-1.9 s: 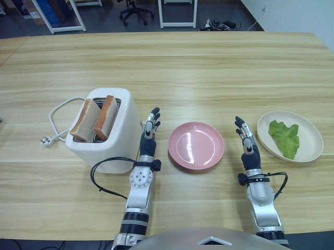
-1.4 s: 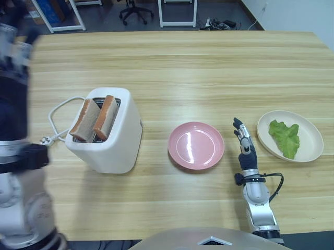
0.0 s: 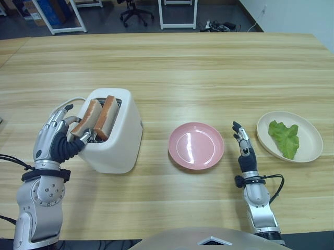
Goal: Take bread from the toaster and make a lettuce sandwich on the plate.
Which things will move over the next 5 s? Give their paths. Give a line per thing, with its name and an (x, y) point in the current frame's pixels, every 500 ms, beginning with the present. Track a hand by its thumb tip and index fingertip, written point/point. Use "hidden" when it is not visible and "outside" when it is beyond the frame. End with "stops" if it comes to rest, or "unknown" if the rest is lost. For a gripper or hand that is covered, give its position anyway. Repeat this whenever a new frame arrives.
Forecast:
slice of white bread: (90, 122) (143, 116) (196, 110) (198, 129) (200, 147) (201, 155) stops
green lettuce leaf: (285, 137) (285, 137) (285, 137) (285, 137) (285, 137) (285, 137) (286, 135) (286, 132) (261, 123) (208, 127) (195, 149)
pink plate: (196, 146) (196, 146) (196, 146) (198, 150) (199, 154) stops
left robot hand: (90, 132)/(80, 120) (136, 118)/(129, 106) (182, 104)/(178, 92) (189, 117)/(185, 94) (196, 130)/(191, 96) (194, 134)/(186, 94) (187, 136)/(178, 99) (184, 138)/(176, 106) stops
right robot hand: (243, 138)/(234, 122) (253, 135)/(245, 119) (262, 133)/(255, 116) (267, 133)/(259, 116) (271, 133)/(263, 116) (281, 131)/(292, 108) (284, 138)/(298, 120) (288, 141)/(291, 129) (269, 129)/(269, 117) (216, 128)/(213, 116) (203, 153)/(197, 142)

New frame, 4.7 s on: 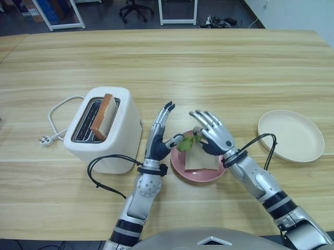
slice of white bread: (105, 120) (105, 120) (105, 120) (106, 119) (106, 118) (98, 89) (132, 84) (198, 122) (205, 144) (202, 147) (200, 148)
green lettuce leaf: (192, 142) (197, 150) (201, 152) stops
left robot hand: (183, 136)/(174, 105) (183, 136)/(174, 106) (182, 136)/(173, 106) (155, 132)/(139, 106) (128, 128)/(105, 105) (100, 100)/(80, 85) (121, 90)/(109, 78) (188, 116)/(183, 104) (201, 132)/(199, 124) (199, 135)/(197, 127) (198, 137)/(197, 129)
right robot hand: (199, 143)/(195, 131) (201, 158)/(196, 141) (197, 170)/(196, 139) (226, 152)/(225, 121) (255, 134)/(255, 102) (258, 132)/(260, 101) (270, 127)/(273, 98) (284, 121)/(288, 96) (272, 127)/(276, 104) (243, 148)/(245, 119) (205, 179)/(201, 144)

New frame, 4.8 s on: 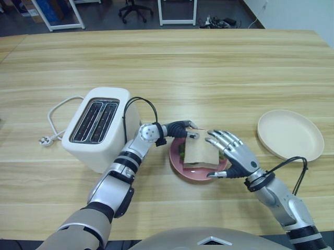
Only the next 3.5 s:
slice of white bread: (200, 154) (198, 154) (199, 156) (200, 158) (200, 158) (196, 146) (194, 134) (194, 132)
slice of white bread: (201, 147) (199, 148) (200, 148) (202, 149) (202, 149) (197, 137) (194, 126) (193, 124)
green lettuce leaf: (201, 152) (199, 152) (200, 154) (202, 155) (202, 155) (197, 143) (194, 132) (194, 130)
pink plate: (198, 155) (196, 155) (198, 156) (199, 158) (199, 158) (195, 146) (192, 133) (192, 132)
left robot hand: (199, 136)/(198, 128) (196, 138)/(195, 130) (188, 137)/(185, 113) (180, 135)/(174, 95) (151, 197)/(153, 193) (169, 177)/(169, 172) (179, 167)/(176, 149) (135, 132)/(154, 107)
right robot hand: (207, 175)/(205, 139) (201, 184)/(196, 152) (218, 168)/(219, 124) (235, 152)/(242, 97) (244, 209)/(241, 206) (215, 183)/(215, 177) (210, 173)/(207, 149) (262, 138)/(246, 109)

